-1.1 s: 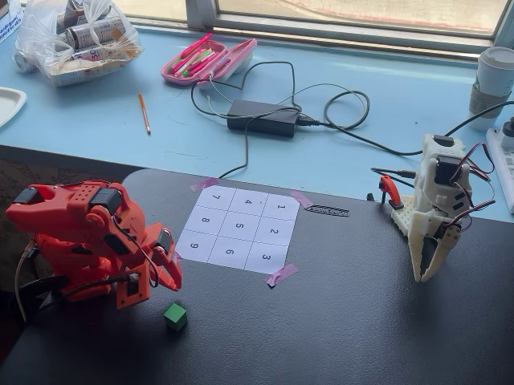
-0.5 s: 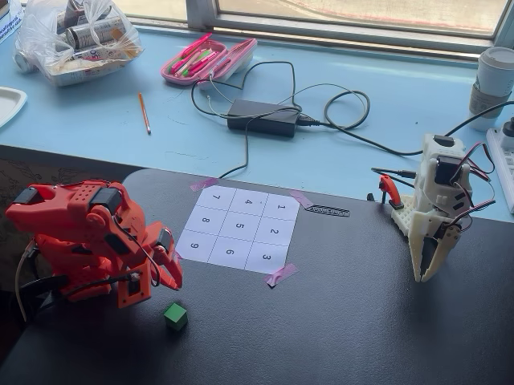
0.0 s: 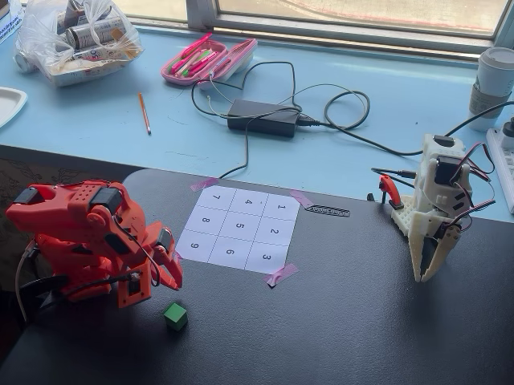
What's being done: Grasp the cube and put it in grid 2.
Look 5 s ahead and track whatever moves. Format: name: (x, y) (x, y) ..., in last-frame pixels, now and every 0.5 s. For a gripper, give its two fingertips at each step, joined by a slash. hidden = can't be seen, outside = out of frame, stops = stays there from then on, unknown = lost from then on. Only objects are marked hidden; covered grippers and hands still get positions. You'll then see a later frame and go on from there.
green cube: (176, 317) (176, 317) (176, 317) (176, 317) (176, 317) (176, 317) (171, 314) (200, 281) hidden hidden hidden
left gripper: (177, 290)/(181, 287) (177, 290)/(181, 287) (177, 290)/(181, 287) (173, 283)/(196, 278) (163, 303)/(191, 309) (159, 310)/(187, 320) (159, 312)/(179, 318) (189, 281)/(209, 286) (227, 230)/(248, 231) (251, 206)/(271, 204) (259, 211)/(279, 210)

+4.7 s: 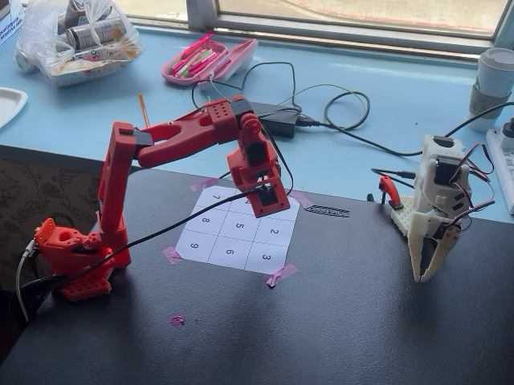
left gripper: (259, 202)/(279, 200) (259, 218)/(280, 216) (260, 230)/(284, 229) (259, 212)/(291, 209) (247, 201)/(283, 196) (191, 244)/(220, 244) (163, 271)/(185, 275) (167, 283)/(182, 283) (177, 287)/(181, 285) stops

